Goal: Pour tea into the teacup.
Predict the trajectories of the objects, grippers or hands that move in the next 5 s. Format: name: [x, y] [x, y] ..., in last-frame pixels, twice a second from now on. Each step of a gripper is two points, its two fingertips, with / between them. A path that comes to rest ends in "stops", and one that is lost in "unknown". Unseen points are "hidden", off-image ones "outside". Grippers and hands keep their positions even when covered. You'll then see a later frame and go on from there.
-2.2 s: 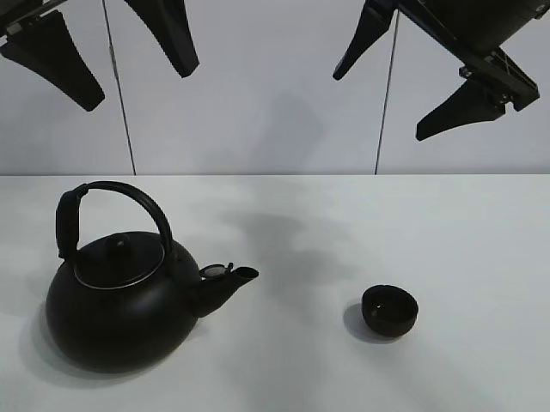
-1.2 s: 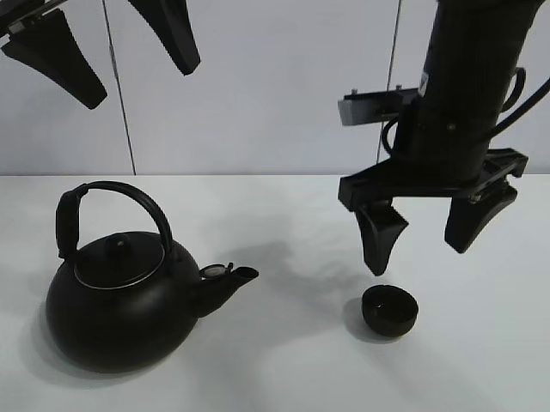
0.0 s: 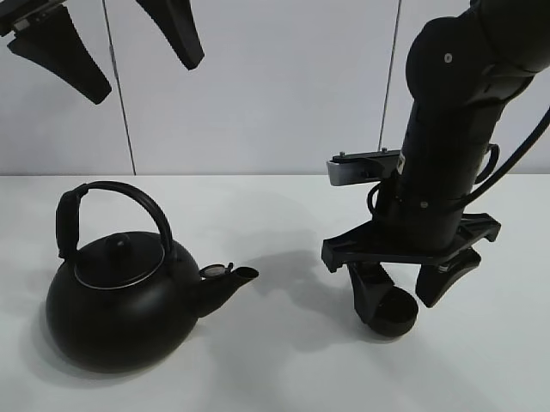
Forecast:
small black teacup: [389, 312] [389, 312] [388, 309] [340, 312] [325, 324] stops
right gripper: [366, 321]/[427, 305] [364, 328]/[425, 312] [364, 331]/[417, 320] [316, 339]/[368, 323] [301, 352]/[353, 335] [297, 356]/[353, 337] [331, 274]/[404, 266] [365, 189]/[456, 192] [382, 116]/[479, 144] stops

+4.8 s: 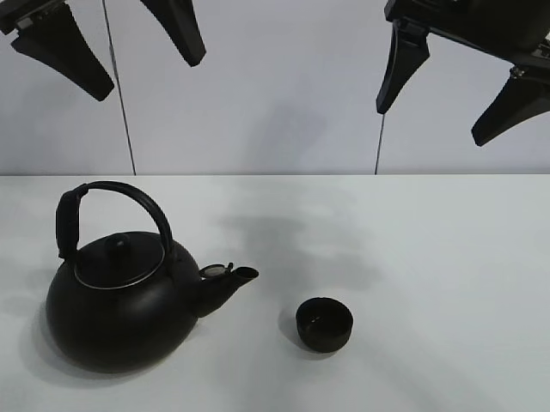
left gripper: [106, 95]/[197, 61] [111, 90]/[200, 56] [101, 57]/[180, 45] [128, 110]/[114, 99] [106, 186]/[92, 182] [102, 213]/[89, 206] [97, 239]/[86, 231] [105, 231]/[92, 223] [110, 213]/[96, 206] [114, 209]/[101, 203] [113, 209]/[100, 203]
right gripper: [381, 112]/[478, 142] [381, 112]/[478, 142] [379, 108]/[475, 139] [368, 76]/[458, 110] [363, 54]/[449, 89] [363, 48]/[447, 84] [362, 43]/[445, 79] stops

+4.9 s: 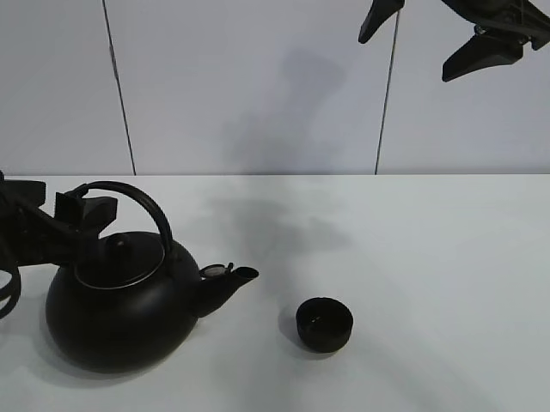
black teapot: [131, 290] [131, 290] [135, 286] [147, 276] [172, 248] [183, 233] [186, 236] [197, 246] [207, 249] [210, 244] [212, 241]
left gripper: [114, 209]/[101, 203] [108, 208]/[100, 202] [110, 204]/[101, 199] [123, 194]/[114, 189] [152, 168]/[144, 163] [167, 155]/[159, 150] [175, 157]/[167, 152] [192, 165]/[183, 159] [205, 167]/[196, 162] [211, 163]/[203, 158] [216, 160]/[208, 155]

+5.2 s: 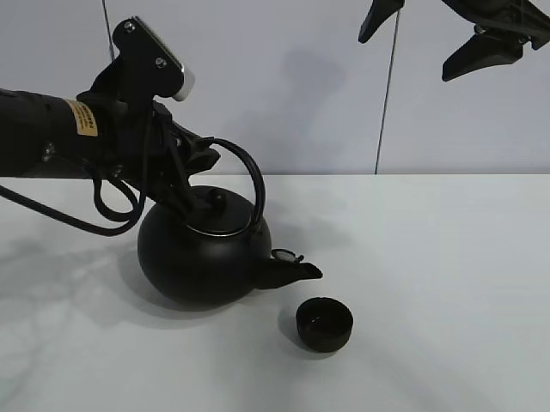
black teapot: [212, 239] [214, 239] [215, 238] [216, 236] [217, 237] [217, 237] [218, 237] [220, 234] [223, 229] [222, 216] [189, 204]
left gripper: [217, 159]/[209, 154] [221, 159]/[212, 154] [225, 157]/[216, 152] [229, 156]/[220, 150] [232, 155]/[223, 150] [232, 155]/[223, 150] [234, 156]/[226, 151] [233, 153]/[224, 148] [229, 149]/[220, 144] [219, 138]/[210, 132] [168, 130]/[159, 124]

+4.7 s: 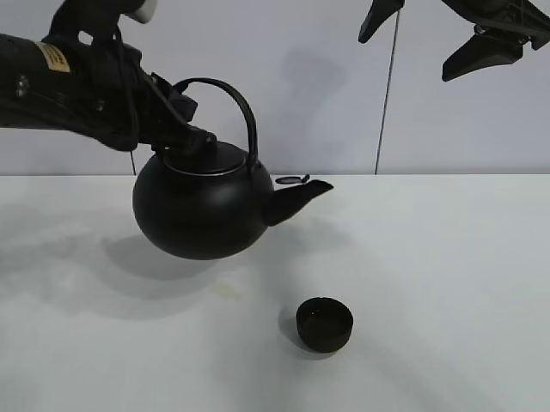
black teapot: [210, 185] [172, 220] [151, 249] [150, 259] [154, 266] [155, 272] [157, 276] stops
left gripper: [194, 110]/[186, 104] [147, 146]/[139, 140] [123, 172]/[114, 166] [121, 180]/[112, 175] [127, 187]/[119, 182] [129, 192]/[120, 187] [136, 193]/[117, 182] [139, 192]/[107, 177] [136, 200]/[96, 181] [112, 167]/[85, 150] [71, 96]/[74, 84]

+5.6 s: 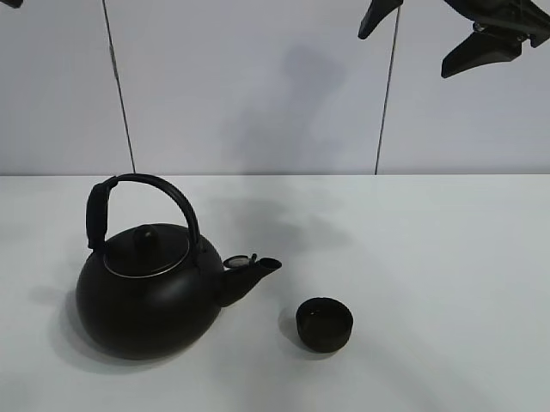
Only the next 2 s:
left gripper: [17, 5]/[60, 0] [93, 72]/[177, 54] [119, 82]/[214, 60] stops
right gripper: [361, 37]/[443, 74] [356, 34]/[437, 77] [354, 56]/[437, 98] [353, 69]/[437, 110] [351, 94]/[435, 132]

